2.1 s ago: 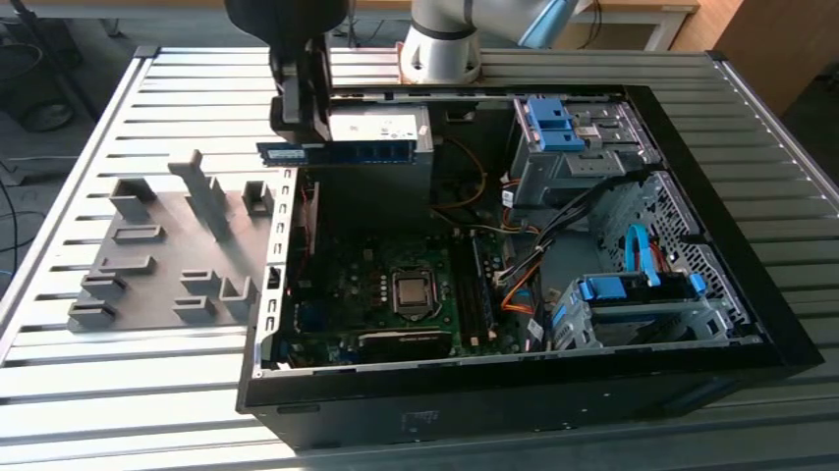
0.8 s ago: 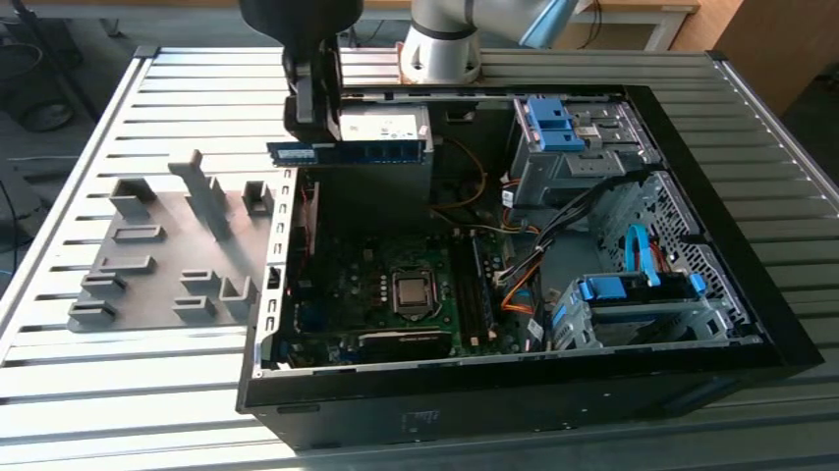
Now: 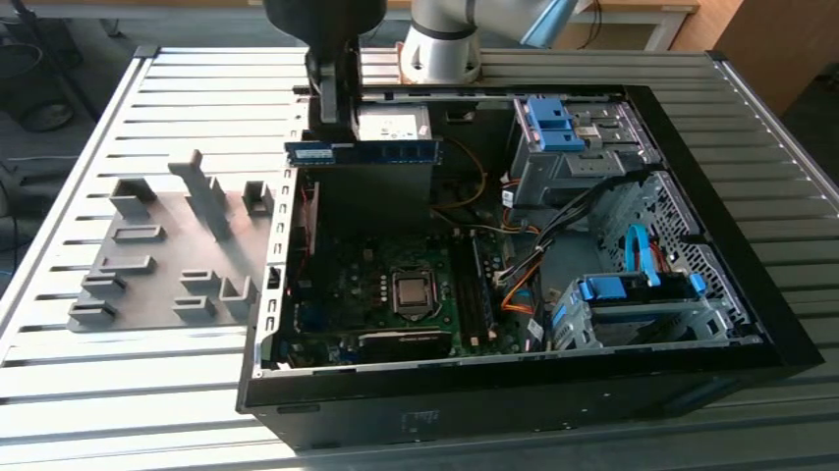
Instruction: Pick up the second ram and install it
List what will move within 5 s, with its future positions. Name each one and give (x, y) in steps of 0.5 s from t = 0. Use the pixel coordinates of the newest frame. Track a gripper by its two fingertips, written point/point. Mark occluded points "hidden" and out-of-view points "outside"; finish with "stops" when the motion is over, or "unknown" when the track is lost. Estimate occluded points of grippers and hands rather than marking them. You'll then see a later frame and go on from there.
blue RAM stick: (363, 153) (379, 153) (397, 153) (422, 153) (447, 152) (463, 152) (473, 152) stops
gripper: (347, 158)/(347, 162) (362, 158)/(362, 161) (380, 158)/(380, 161) (403, 158)/(403, 161) (428, 158)/(429, 161) (451, 158)/(451, 161) stops

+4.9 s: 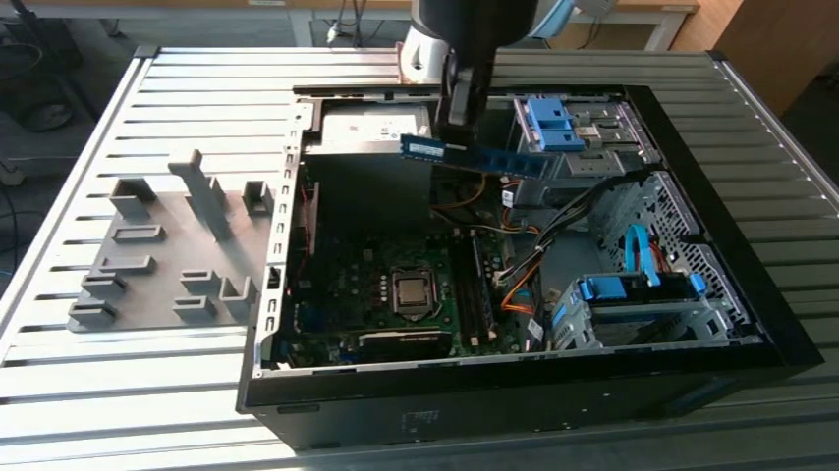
blue RAM stick: (473, 157) (473, 159) (474, 161) (474, 163) (475, 166) (474, 169) (472, 172) (472, 174) stops

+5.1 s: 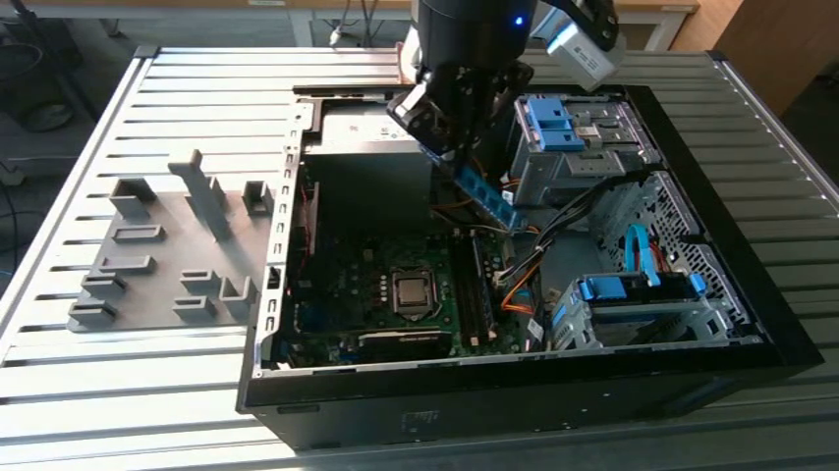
blue RAM stick: (471, 181) (469, 184) (468, 187) (466, 190) (464, 193) (465, 196) (469, 199) (468, 201) (468, 204) (475, 210) (478, 215)
gripper: (454, 172)/(450, 174) (453, 174)/(450, 175) (453, 176)/(449, 177) (453, 178)/(449, 179) (453, 180)/(448, 181) (455, 182)/(451, 183) (459, 184)/(455, 184) (460, 185)/(456, 186) (462, 187)/(458, 188) (468, 192)/(464, 193) (475, 198)/(471, 198)

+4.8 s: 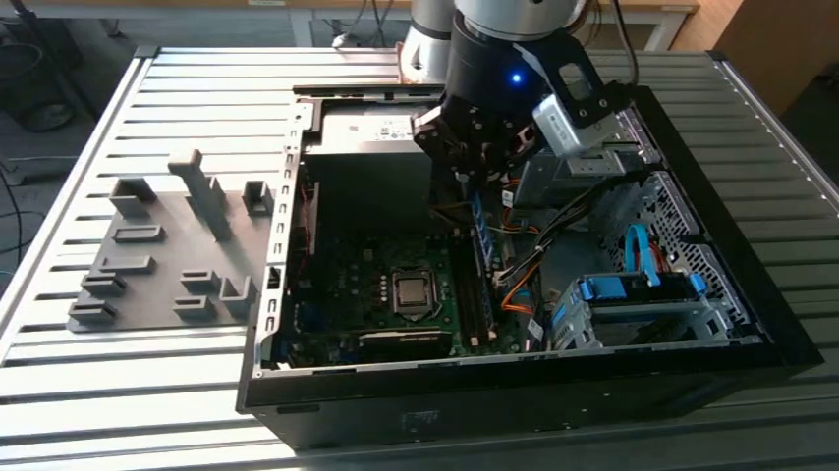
blue RAM stick: (478, 213) (478, 218) (477, 223) (476, 227) (475, 231) (474, 236) (473, 242) (473, 247) (472, 253) (472, 258) (472, 264)
gripper: (473, 196)/(469, 196) (474, 201)/(470, 201) (473, 206)/(469, 206) (472, 208)/(468, 208) (471, 211)/(467, 211) (470, 217)/(466, 217) (470, 223)/(466, 223) (469, 228)/(465, 228) (468, 231)/(465, 231) (468, 238)/(464, 238) (467, 244)/(464, 244)

